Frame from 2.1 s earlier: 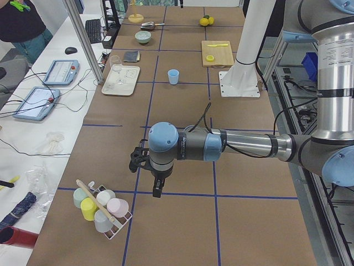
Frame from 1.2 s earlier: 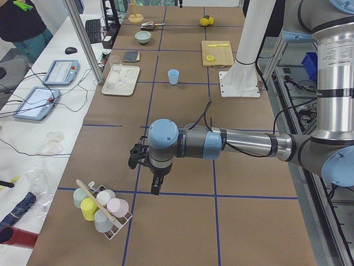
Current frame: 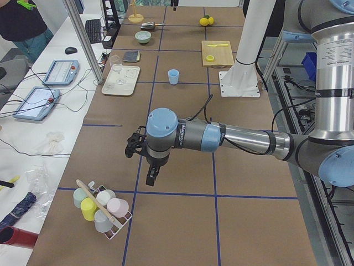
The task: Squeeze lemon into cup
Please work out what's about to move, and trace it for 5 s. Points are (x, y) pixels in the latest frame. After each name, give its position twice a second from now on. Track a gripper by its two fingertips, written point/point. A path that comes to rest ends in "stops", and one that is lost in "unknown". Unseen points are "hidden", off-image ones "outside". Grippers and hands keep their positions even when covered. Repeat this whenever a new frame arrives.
robot's right gripper: (174, 11)/(171, 6) (178, 21)/(177, 17) (189, 33)/(187, 28) (198, 45)/(195, 40) (205, 56)/(202, 49) (208, 59)/(205, 52) (209, 59)/(206, 52) (210, 59)/(207, 52) (213, 60)/(209, 53) stops

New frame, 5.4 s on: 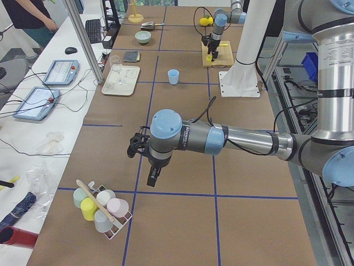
yellow lemon slice: (210, 58) (210, 58) (209, 58) (208, 57) (206, 56) (204, 55) (201, 53) (196, 53) (188, 56) (179, 60) (174, 64)
robot's right gripper: (212, 61)/(208, 55) (211, 61)/(209, 56) (211, 61)/(208, 56) (210, 60)/(207, 56) (207, 58)/(206, 54) (205, 53)/(203, 50) (202, 51)/(201, 48) (198, 51)/(197, 47) (188, 52)/(188, 49) (178, 58)/(178, 54) (174, 63)/(173, 59)

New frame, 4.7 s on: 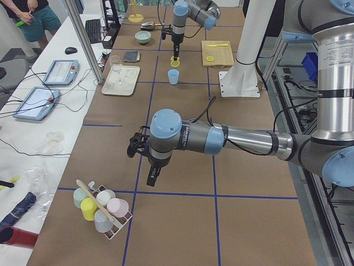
robot's left gripper: (152, 183)/(159, 163) (152, 183)/(159, 163) (152, 183)/(159, 163) (152, 183)/(159, 163) (152, 183)/(159, 163) (151, 182)/(159, 163) (150, 181)/(157, 161) (152, 183)/(159, 164) (150, 178)/(158, 159) (144, 149)/(153, 134) (132, 129)/(143, 116)
robot's right gripper: (175, 61)/(175, 57) (173, 63)/(173, 59) (172, 66)/(172, 61) (172, 69)/(172, 64) (173, 70)/(173, 64) (173, 70)/(173, 61) (171, 54)/(169, 47) (167, 26)/(162, 19) (173, 4)/outside (180, 1)/outside (183, 2)/outside

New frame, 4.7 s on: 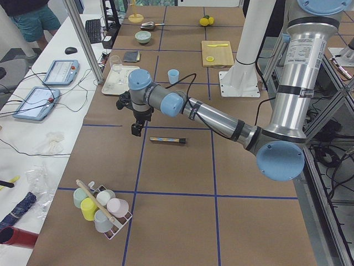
metal muddler with black tip: (168, 140) (168, 140) (168, 140) (168, 140) (168, 140) (168, 140) (168, 140) (168, 140) (168, 137) (167, 130) (162, 100)
robot's left gripper: (140, 138)/(149, 124) (129, 129)/(139, 116) (137, 127)/(145, 114) (148, 133)/(151, 121) (150, 140)/(154, 130) (153, 142)/(157, 132) (154, 143)/(157, 135) (155, 144)/(158, 136) (156, 141)/(157, 137) (155, 125)/(157, 122) (151, 93)/(154, 91)

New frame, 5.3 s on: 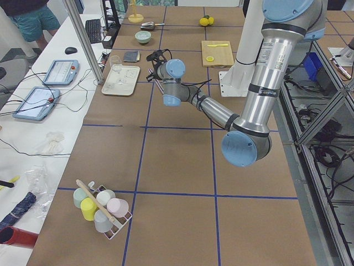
metal muddler with black tip: (159, 85) (162, 67) (164, 50) (166, 53) (168, 57) (170, 59) (171, 59) (172, 59) (172, 58) (172, 56) (170, 64)
robot's left gripper: (150, 79)/(154, 76) (149, 59)/(153, 58) (156, 43)/(161, 41) (162, 43)/(166, 41) (165, 48)/(169, 46) (165, 53)/(169, 52) (167, 57)/(171, 56) (168, 54)/(172, 53) (168, 48)/(171, 47) (165, 46)/(168, 44) (160, 56)/(164, 55)

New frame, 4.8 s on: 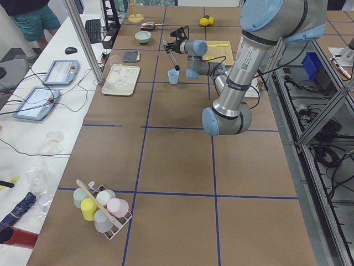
metal muddler with black tip: (171, 55) (165, 81) (166, 105) (167, 122) (169, 132) (170, 138) (169, 141) (169, 141) hidden hidden hidden
robot's left gripper: (163, 50)/(166, 48) (155, 74)/(158, 72) (153, 101)/(156, 99) (156, 125)/(158, 122) (157, 136)/(158, 134) (158, 141)/(158, 138) (157, 142)/(158, 139) (156, 142)/(159, 134) (142, 136)/(148, 127) (126, 157)/(136, 145) (140, 196)/(148, 178)
robot's right gripper: outside outside (183, 3)/outside (181, 7)/(180, 2) stops

